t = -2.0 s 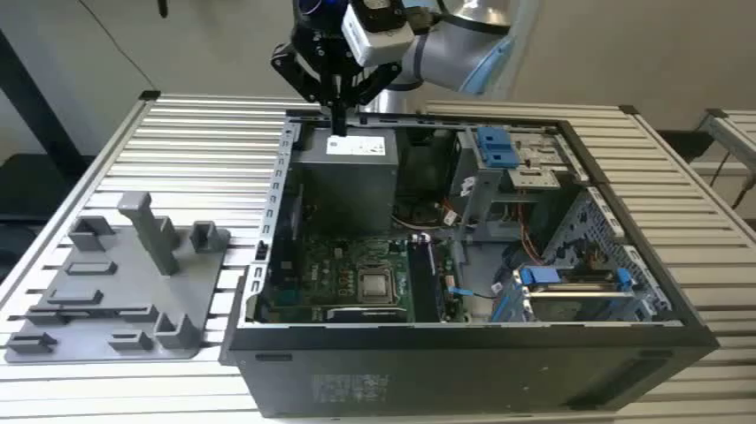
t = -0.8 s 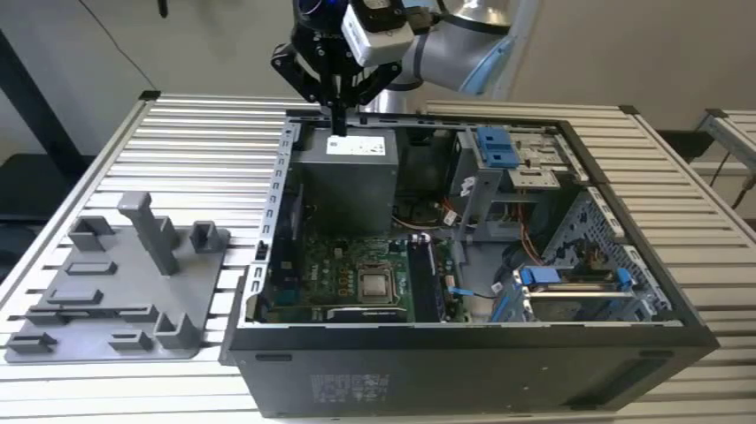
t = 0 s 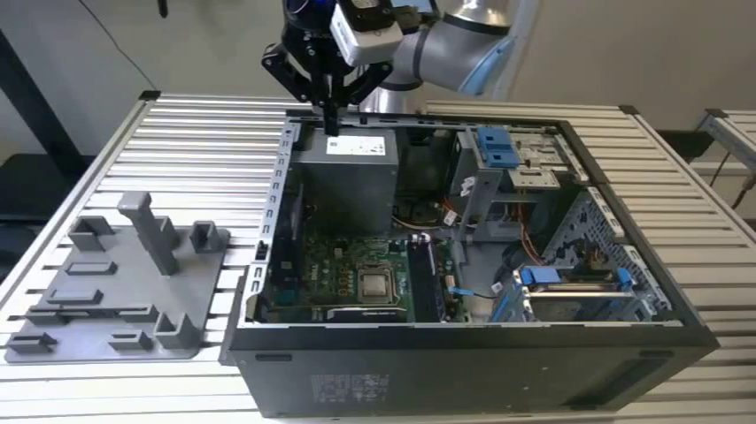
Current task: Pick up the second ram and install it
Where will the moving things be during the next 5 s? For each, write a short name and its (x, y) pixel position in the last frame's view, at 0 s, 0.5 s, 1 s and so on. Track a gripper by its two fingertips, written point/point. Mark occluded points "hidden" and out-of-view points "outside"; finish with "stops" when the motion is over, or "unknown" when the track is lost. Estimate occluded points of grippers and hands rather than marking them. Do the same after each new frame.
gripper: (333, 130)/(332, 130) (327, 130)/(326, 130) (320, 131)/(319, 131) (313, 131)/(312, 131) (307, 131)/(306, 131) (298, 131)/(298, 131) (287, 131)/(287, 131) (278, 130)/(278, 130) (268, 130)/(268, 130) (256, 130)/(256, 130) (247, 130)/(246, 130)

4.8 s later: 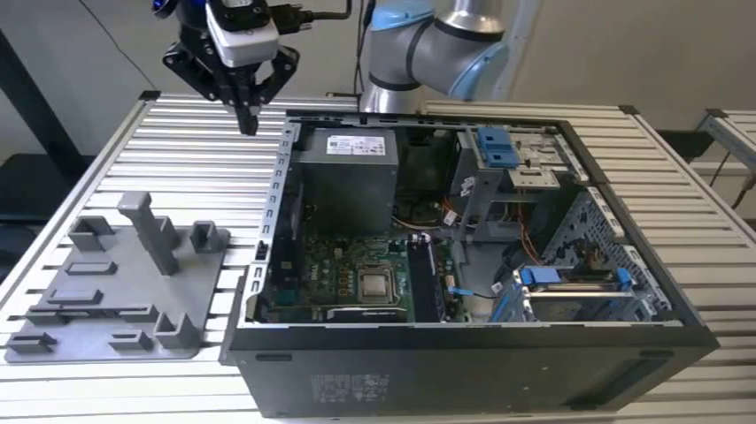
gripper: (251, 130)/(250, 130) (240, 130)/(240, 130) (227, 130)/(227, 130) (214, 130)/(214, 130) (201, 130)/(201, 130) (187, 131)/(187, 131) (173, 131)/(173, 131) (159, 131)/(158, 131) (145, 131)/(145, 131) (132, 131)/(132, 131) (119, 131)/(118, 131)

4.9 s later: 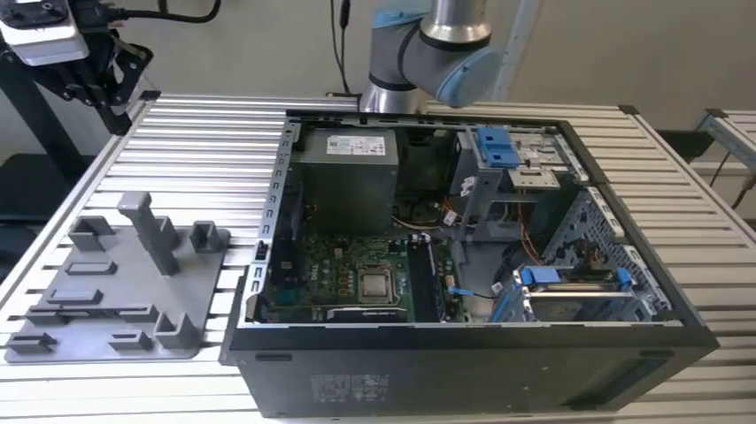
gripper: (121, 131)/(121, 131) (107, 131)/(107, 131) (94, 131)/(94, 131) (86, 132)/(86, 132) (77, 132)/(76, 132) (74, 132)/(73, 132) (71, 133)/(71, 133) (65, 139)/(65, 139) (57, 150)/(57, 150) (48, 163)/(47, 163) (42, 172)/(41, 172)

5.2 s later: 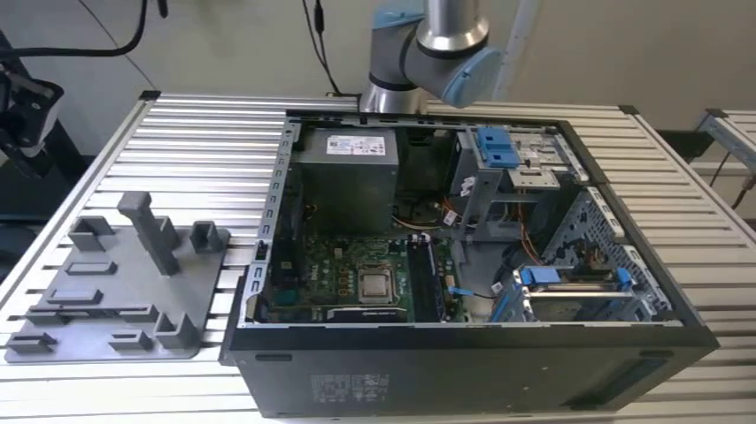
gripper: (40, 174)/(39, 174) (35, 179)/(34, 179) (31, 184)/(30, 184) (28, 188)/(27, 188) (26, 190)/(25, 190) (21, 195)/(21, 195) stops

